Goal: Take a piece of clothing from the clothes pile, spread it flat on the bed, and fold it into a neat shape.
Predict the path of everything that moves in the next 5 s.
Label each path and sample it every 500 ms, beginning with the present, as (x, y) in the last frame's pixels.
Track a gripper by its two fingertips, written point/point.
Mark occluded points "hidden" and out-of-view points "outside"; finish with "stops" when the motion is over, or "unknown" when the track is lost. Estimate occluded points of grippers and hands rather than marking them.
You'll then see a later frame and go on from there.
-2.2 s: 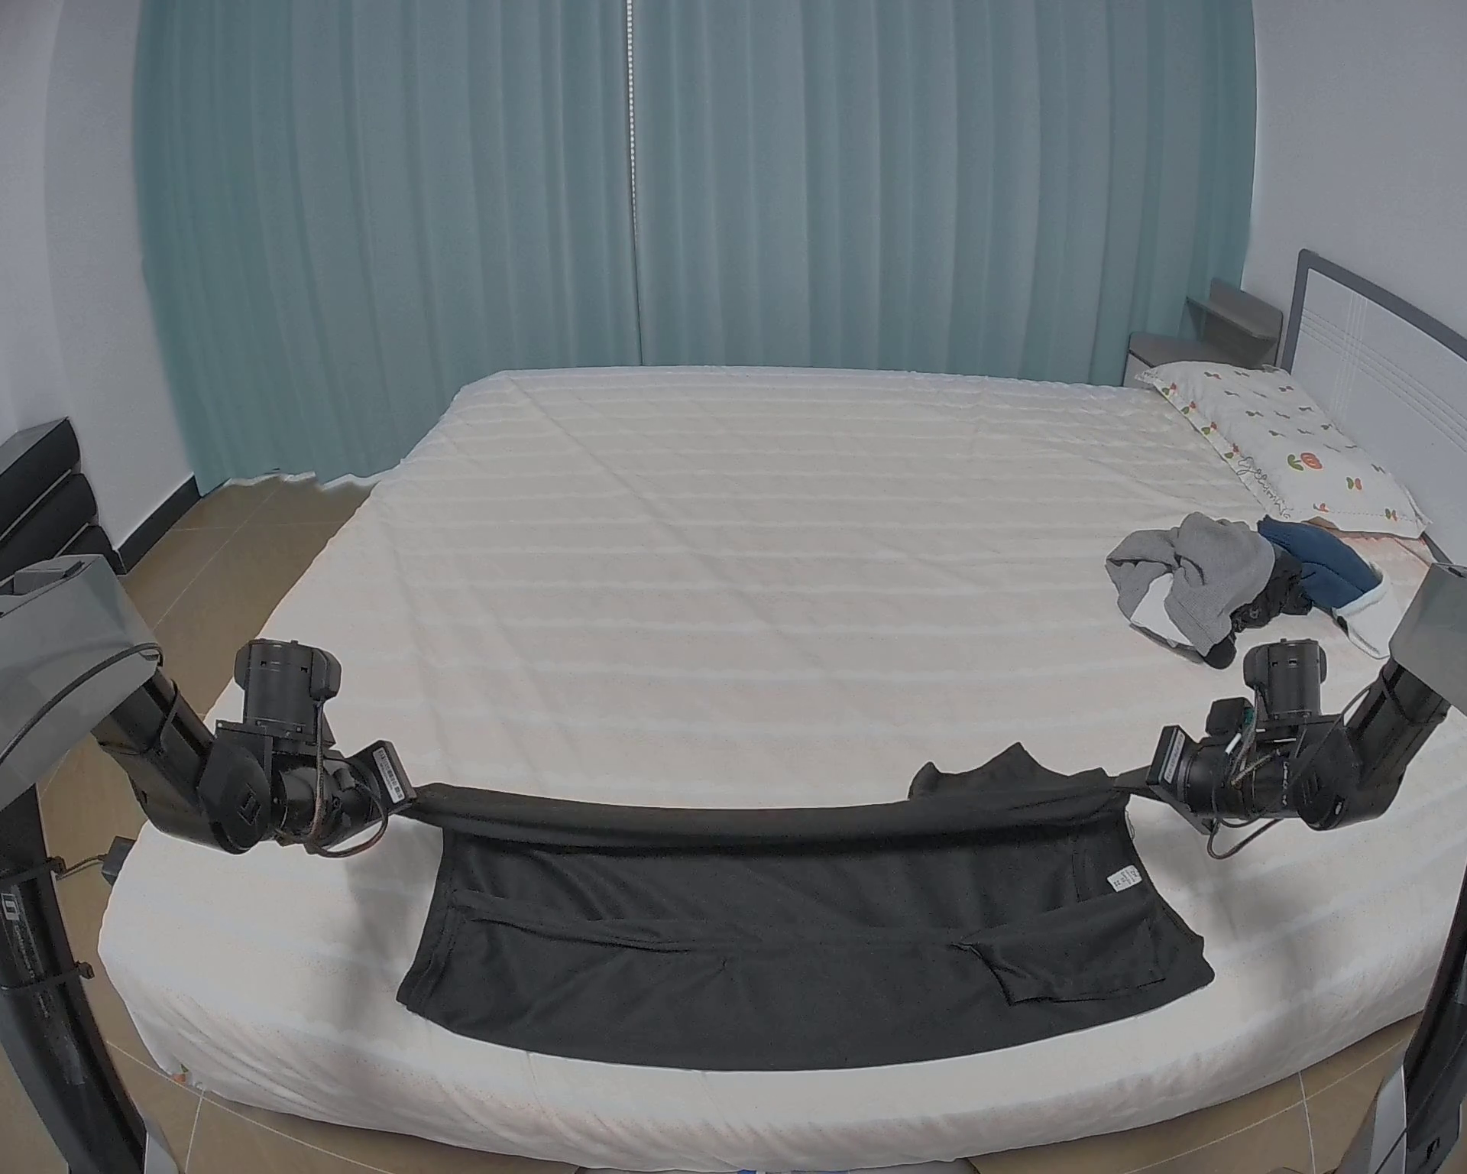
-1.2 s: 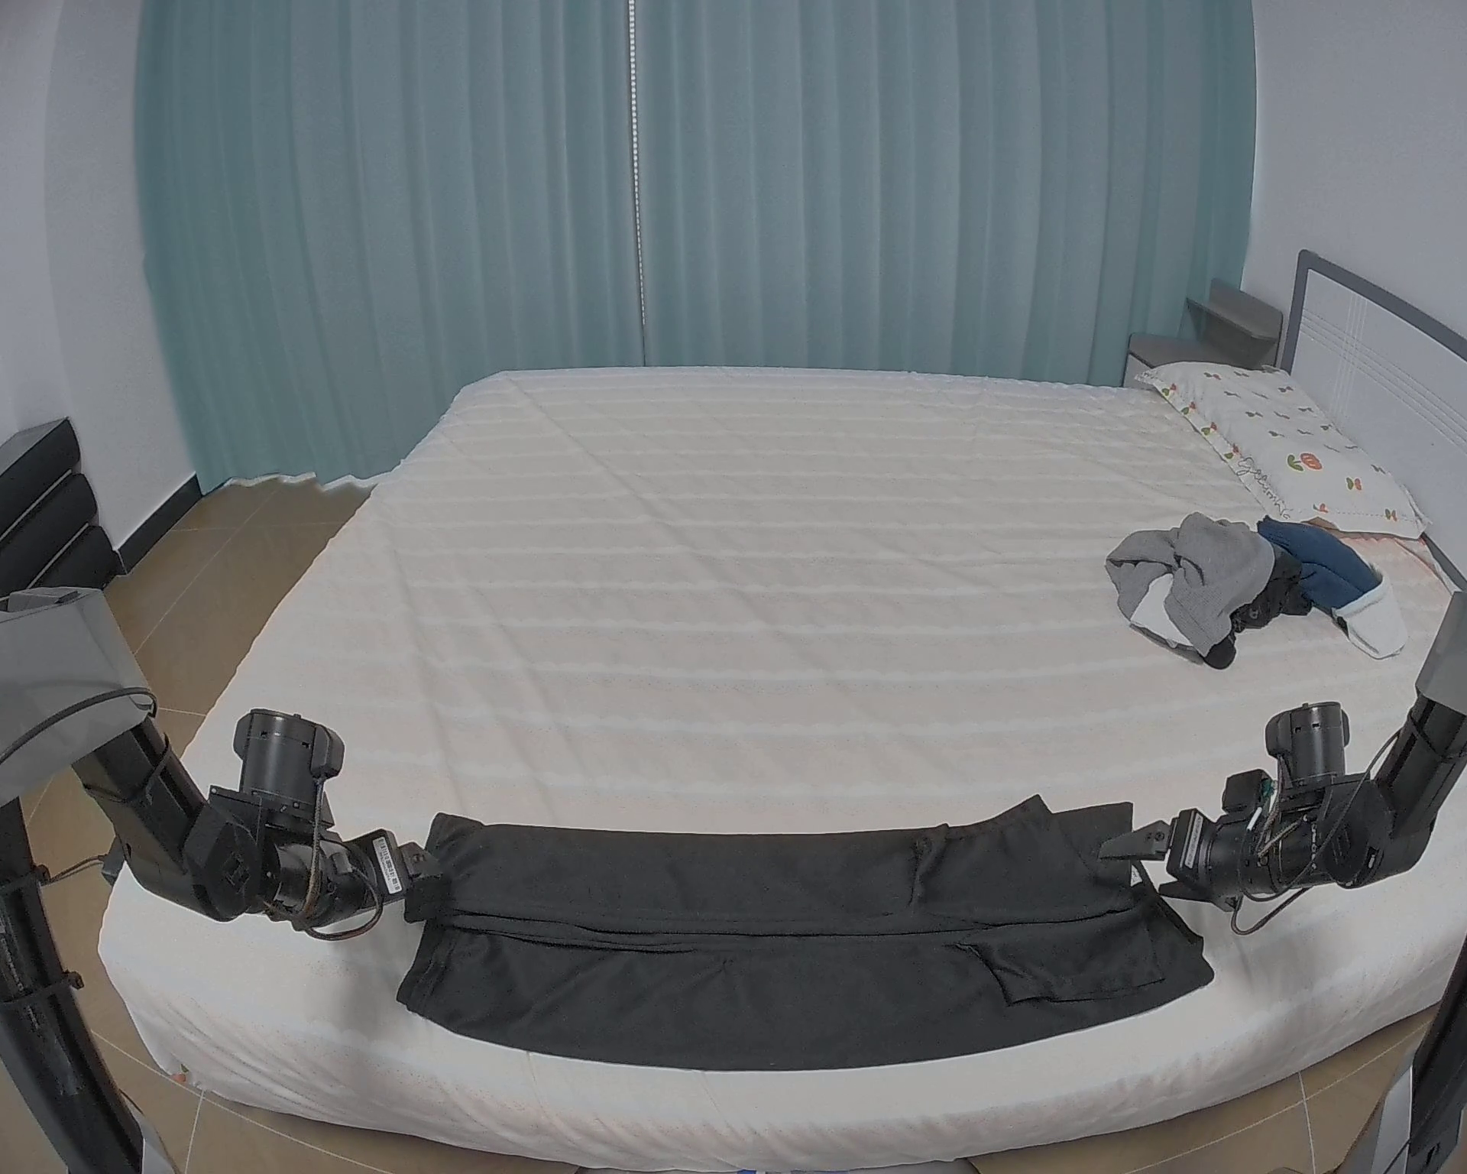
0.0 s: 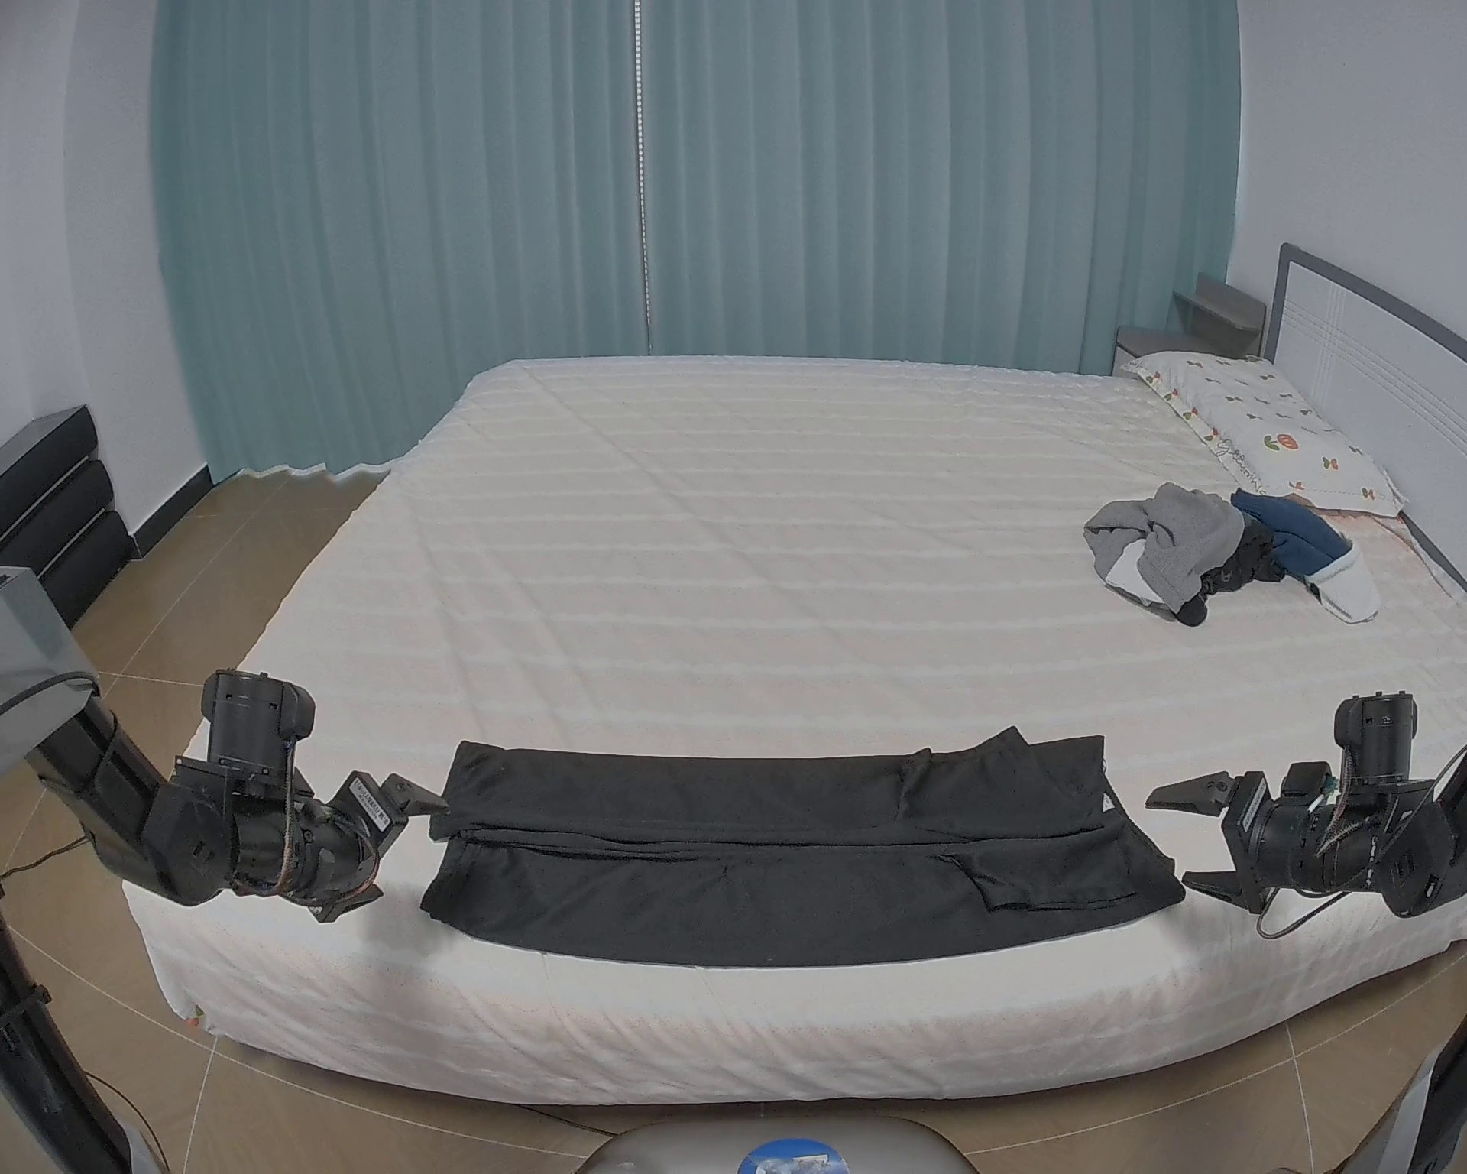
black shirt: (800, 853) (800, 844) (759, 846) (719, 854) (701, 856) (723, 860) stops
robot's left gripper: (383, 887)/(444, 805) (421, 893)/(480, 806) (421, 892)/(480, 805) (343, 840)/(397, 754) (332, 836)/(379, 747) (337, 843)/(383, 756) (371, 858)/(425, 779) (370, 851)/(425, 774) (374, 801)/(386, 786) (368, 755)/(371, 751) (369, 714)/(372, 709)
robot's right gripper: (1153, 792)/(1187, 868) (1142, 791)/(1175, 869) (1119, 758)/(1157, 838) (1041, 754)/(1088, 831) (1029, 765)/(1071, 846) (1031, 765)/(1072, 846) (1030, 770)/(1071, 851) (1031, 771)/(1073, 852) (1022, 761)/(1062, 844) (953, 746)/(1004, 828) (909, 753)/(966, 829)

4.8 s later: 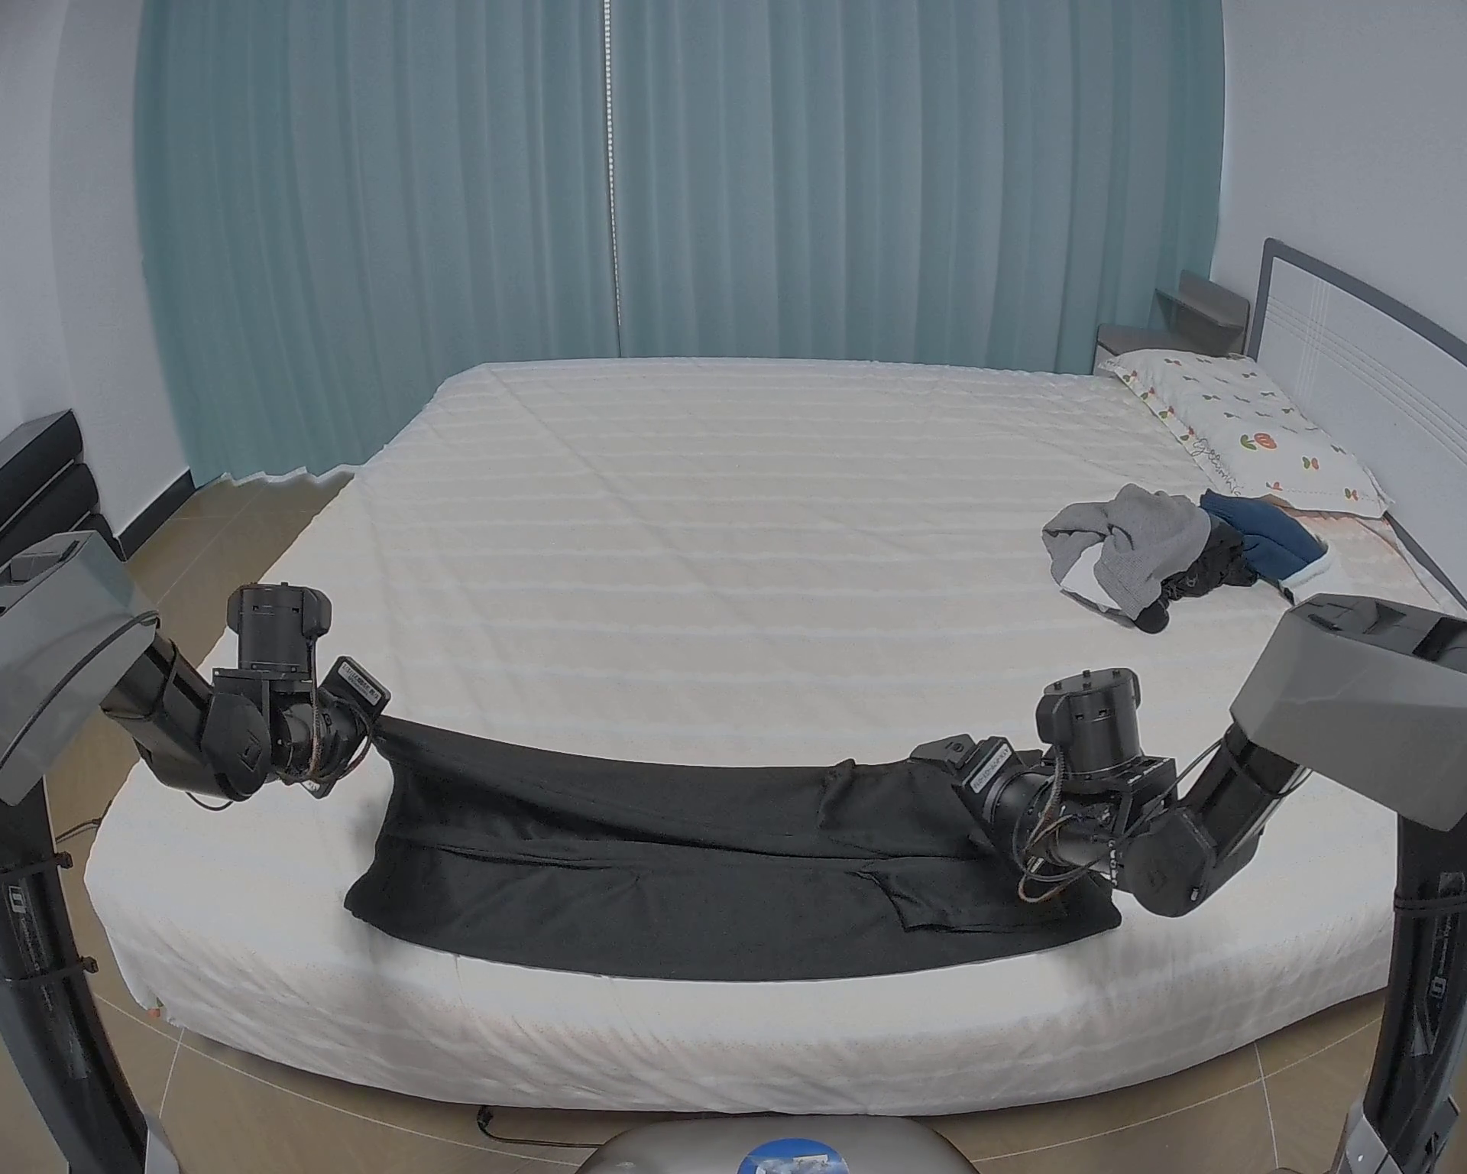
black shirt: (731, 862) (727, 858) (727, 858) (727, 858) (727, 858) (727, 858) (727, 858) (727, 845) (727, 813) stops
robot's left gripper: (369, 722)/(372, 717) (369, 711)/(372, 707) (371, 714)/(375, 709) (373, 712)/(376, 707) (372, 709)/(375, 704) (372, 708)/(375, 703) (370, 705)/(373, 701) (367, 702)/(371, 697) (354, 649)/(357, 644) (352, 652)/(356, 647) (364, 655)/(367, 650)
robot's right gripper: (915, 748)/(971, 825) (910, 758)/(967, 833) (923, 785)/(985, 859) (967, 730)/(1023, 809) (1003, 749)/(1062, 825) (979, 764)/(1040, 837) (1009, 828)/(1015, 835) (1025, 774)/(1028, 777) (1047, 612)/(1049, 616) (1052, 617)/(1055, 621) (1044, 607)/(1047, 612)

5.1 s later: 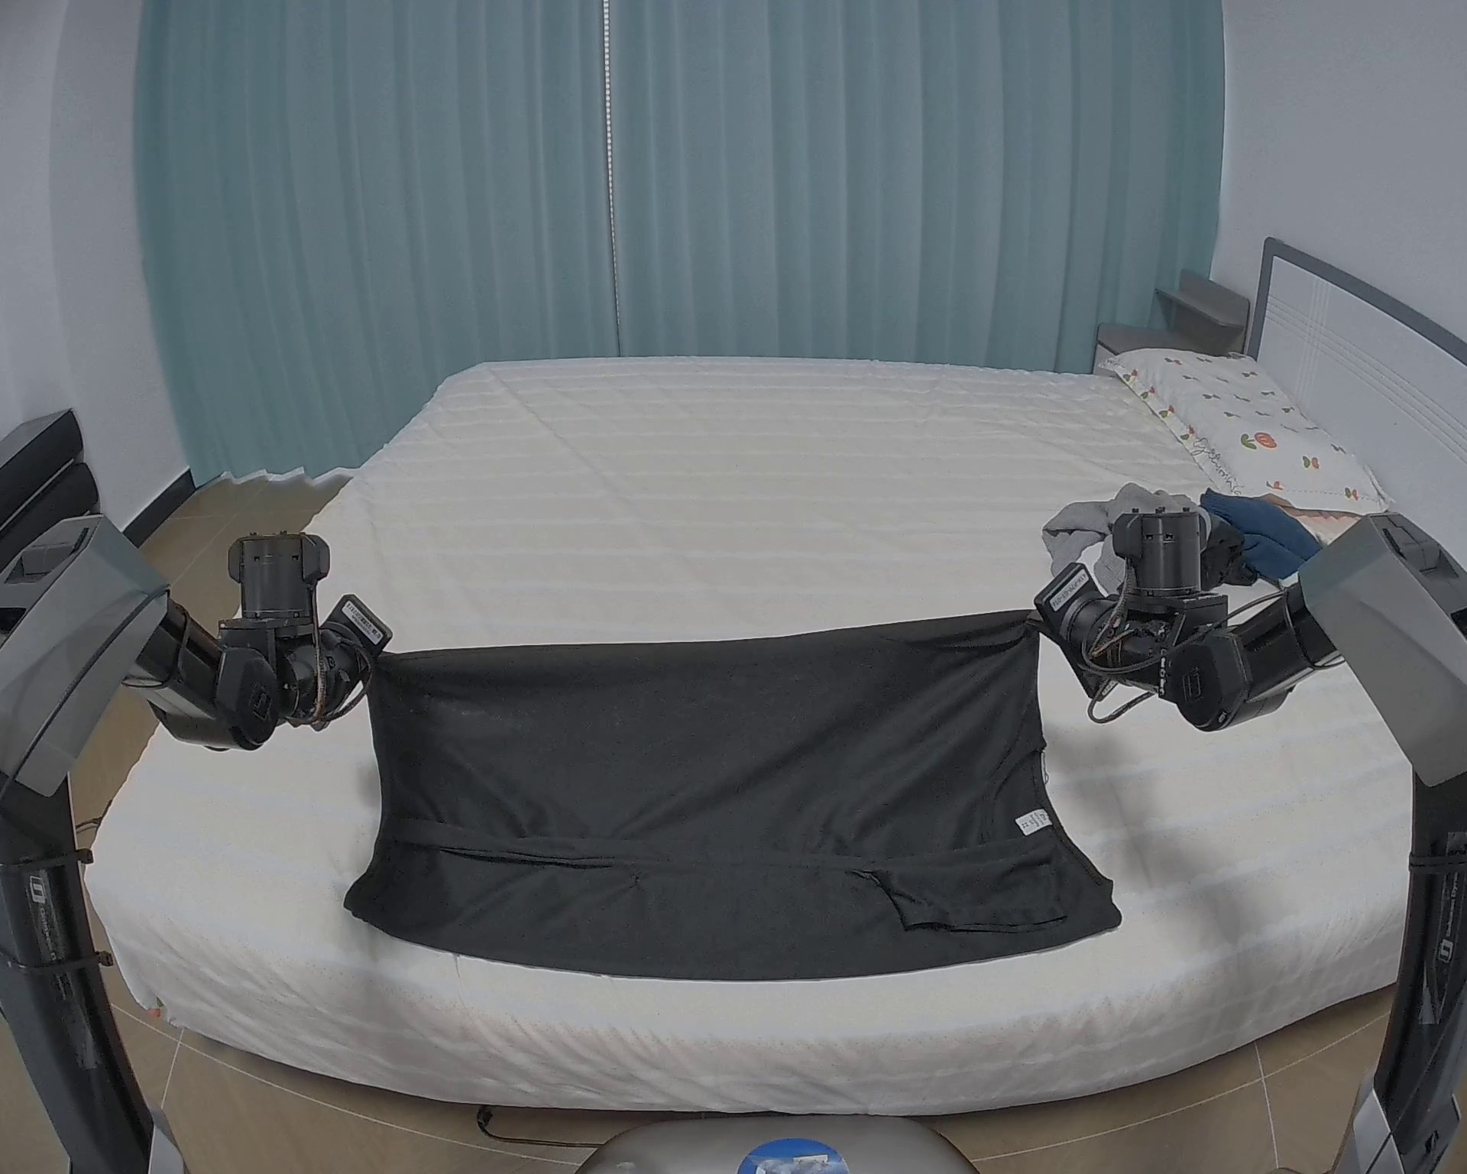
black shirt: (727, 807) (730, 840) (733, 860) stops
robot's left gripper: (366, 658)/(369, 653) (365, 736)/(369, 733) (375, 818)/(379, 816) (360, 843)/(392, 823) (314, 817)/(383, 756) (356, 788)/(420, 726) (394, 766)/(402, 758) (385, 747)/(388, 742) (348, 799)/(398, 726) (343, 878)/(397, 801) (346, 906)/(407, 836)
robot's right gripper: (1041, 611)/(1044, 615) (1049, 697)/(1052, 701) (1049, 798)/(1052, 801) (1027, 790)/(1066, 826) (1043, 722)/(1092, 799) (1054, 731)/(1091, 812) (1057, 737)/(1093, 819) (1058, 736)/(1094, 818) (1062, 739)/(1097, 820) stops

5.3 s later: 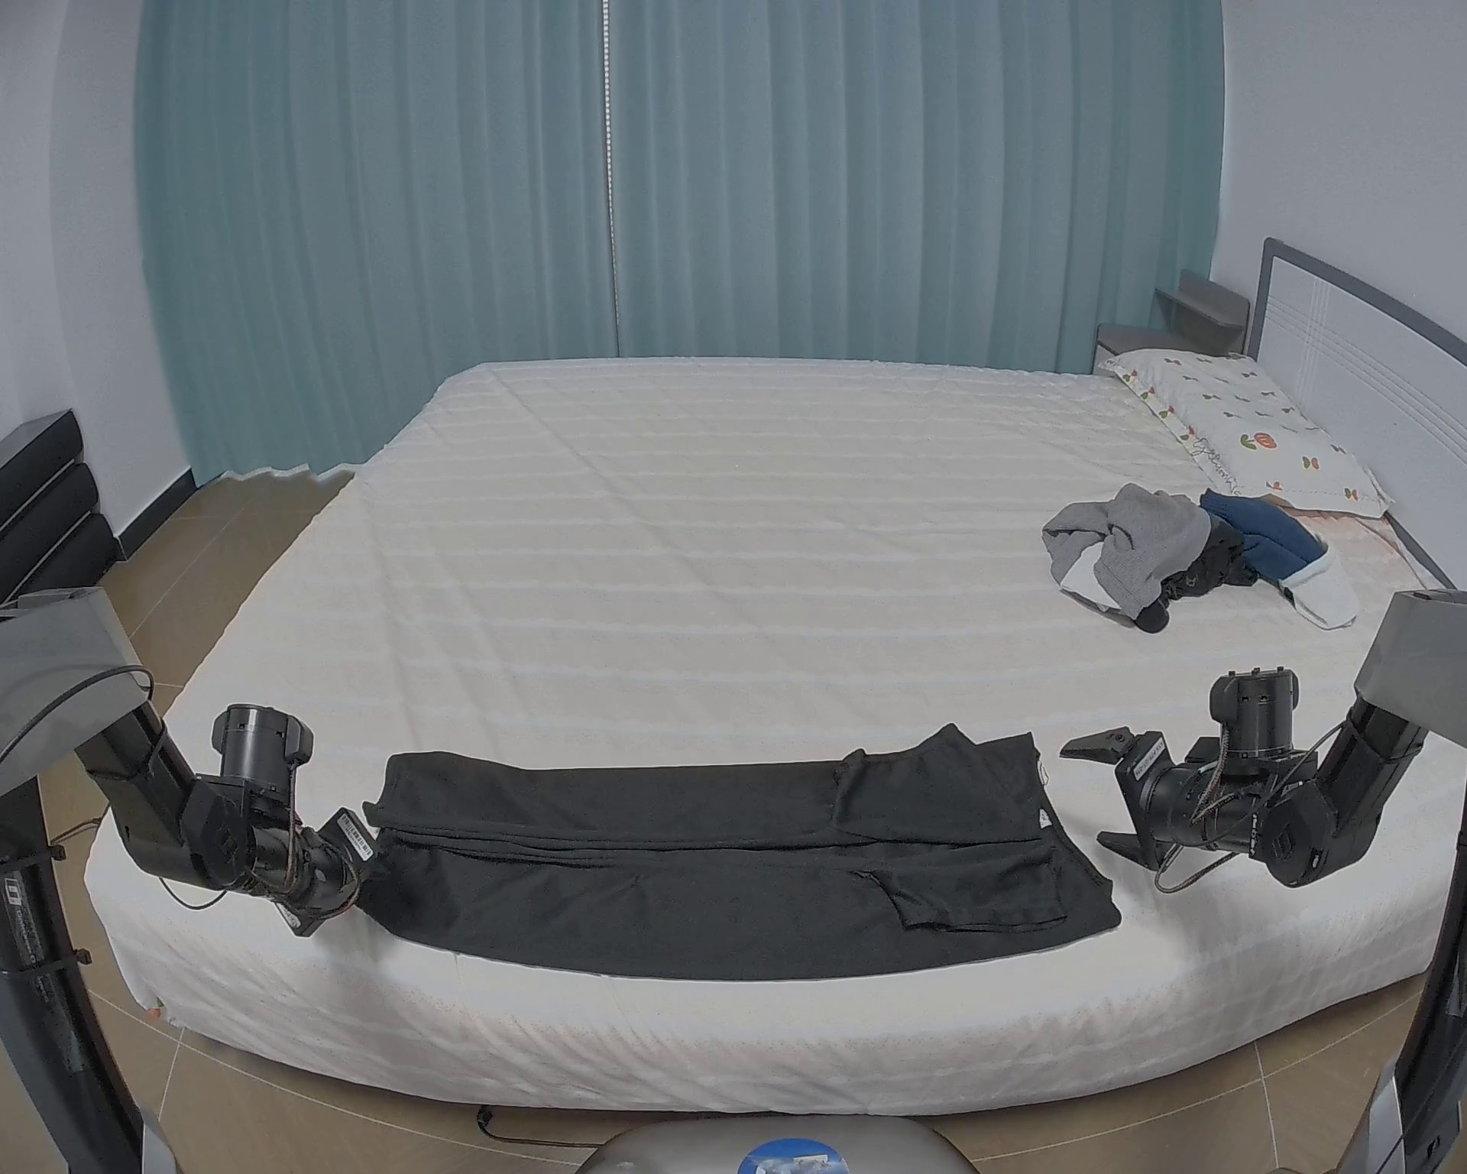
black shirt: (733, 862) (731, 862) (731, 862) (731, 862) (731, 862) (731, 862) (731, 862) (731, 853) (720, 835) (703, 827) (662, 826)
robot's left gripper: (364, 892)/(375, 881) (350, 909)/(354, 905) (309, 905)/(377, 845) (316, 824)/(387, 766) (360, 837)/(432, 792) (380, 850)/(444, 818) (400, 832)/(407, 828) (401, 824)/(407, 821) (418, 786)/(425, 782) (442, 757)/(449, 752) (526, 711)/(535, 707)

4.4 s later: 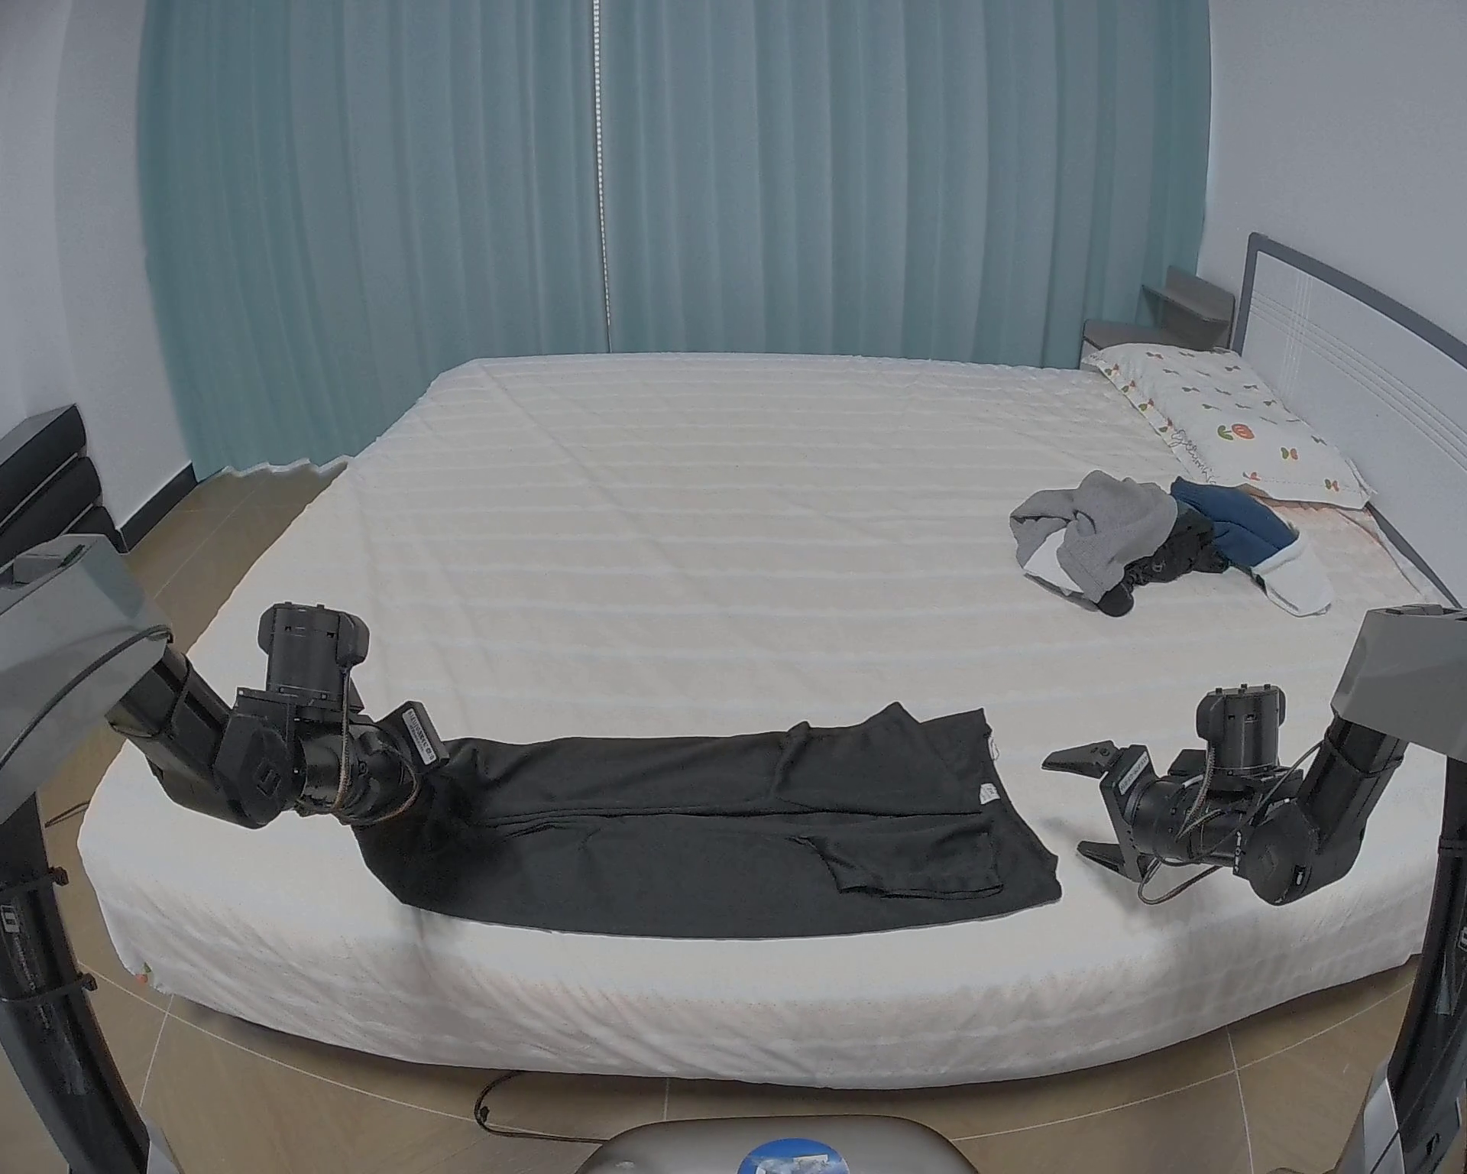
black shirt: (711, 828) (674, 825) (614, 828) (594, 839) (594, 847) (610, 849) (649, 851) (689, 853) (777, 853) (811, 882) (816, 916)
robot's left gripper: (433, 764)/(440, 759) (511, 712)/(520, 708) (607, 698)/(617, 695) (659, 727)/(675, 720) (620, 782)/(730, 730) (507, 804)/(599, 725) (480, 831)/(545, 735) (447, 847)/(501, 751) (445, 865)/(498, 771) (447, 867)/(501, 774) (454, 873)/(510, 780)
robot's right gripper: (1054, 752)/(1086, 833) (1056, 750)/(1084, 833) (1056, 749)/(1084, 832) (1055, 750)/(1084, 833) (1055, 751)/(1084, 834) (1055, 752)/(1084, 835) (1055, 752)/(1084, 835) (1054, 749)/(1086, 829) (995, 723)/(1042, 799) (931, 715)/(1002, 768) (887, 794)/(975, 806)

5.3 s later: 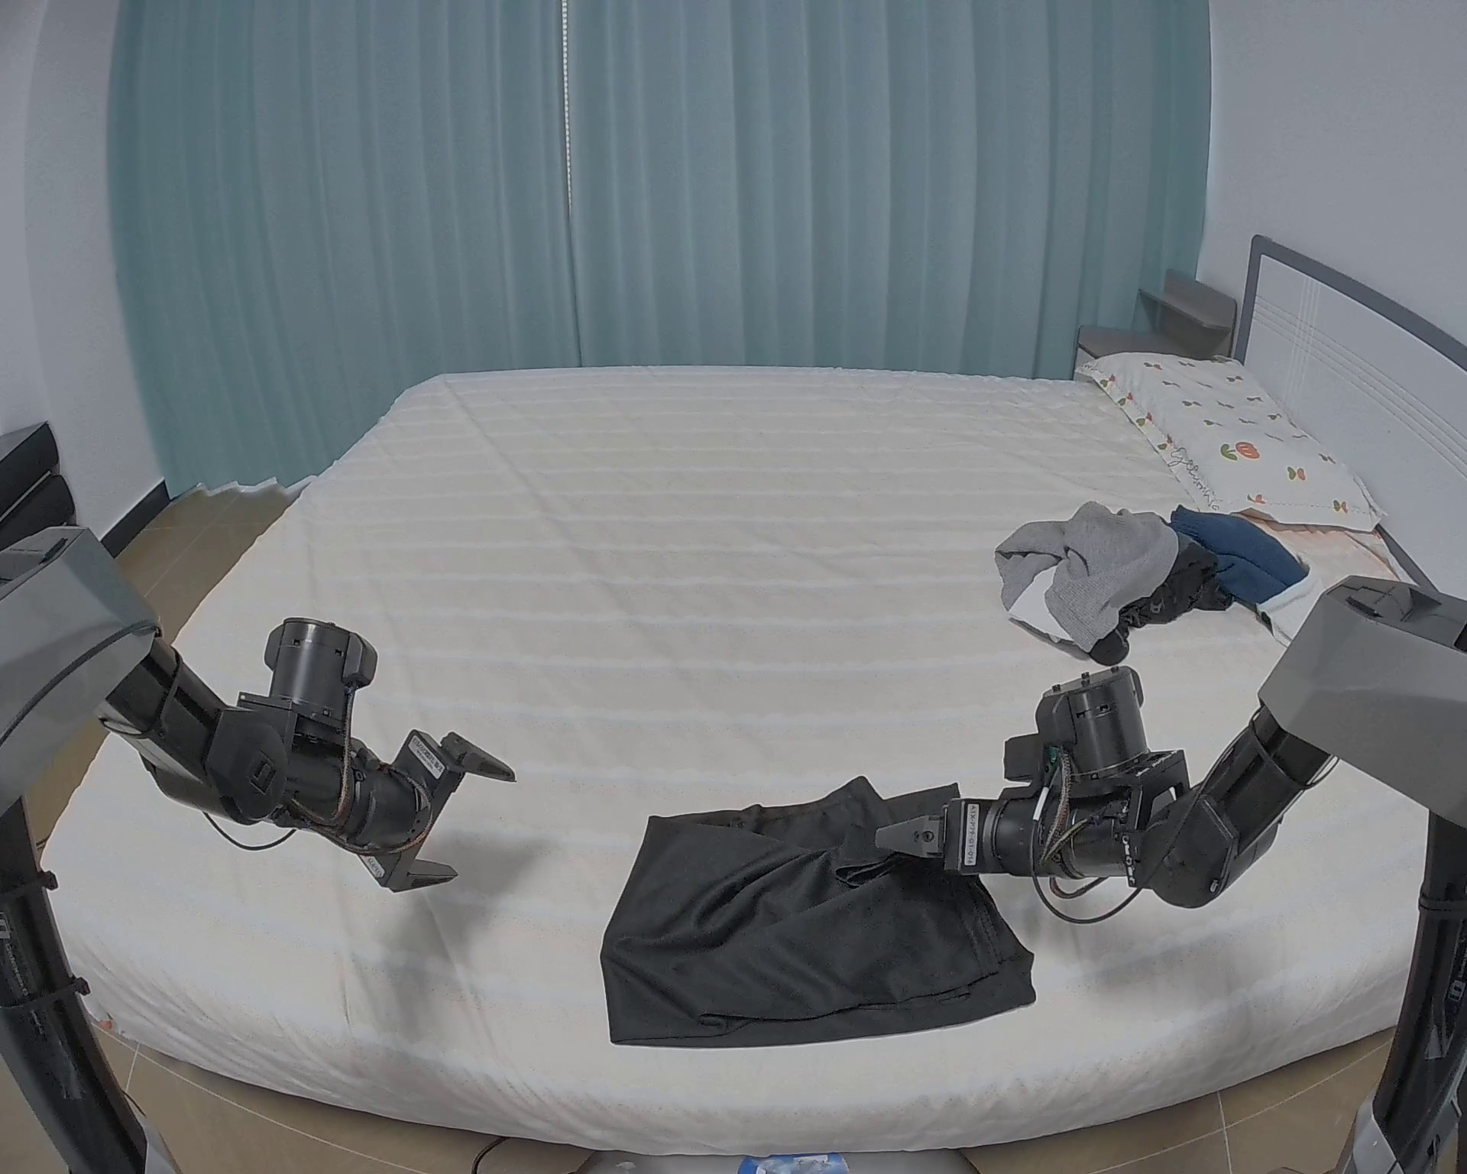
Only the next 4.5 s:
robot's left gripper: (455, 872)/(511, 780) (465, 862)/(526, 773) (556, 845)/(631, 768) (617, 839)/(701, 777) (659, 823)/(664, 820) (624, 835)/(629, 832) (611, 841)/(616, 837) stops
robot's right gripper: (885, 829)/(972, 831) (948, 815)/(955, 816) (960, 815)/(967, 817) (967, 821)/(973, 824) (973, 822)/(979, 826) (977, 834)/(983, 838) (957, 797)/(1025, 844) (883, 739)/(959, 796) (801, 804)/(885, 851) (855, 763)/(937, 808)

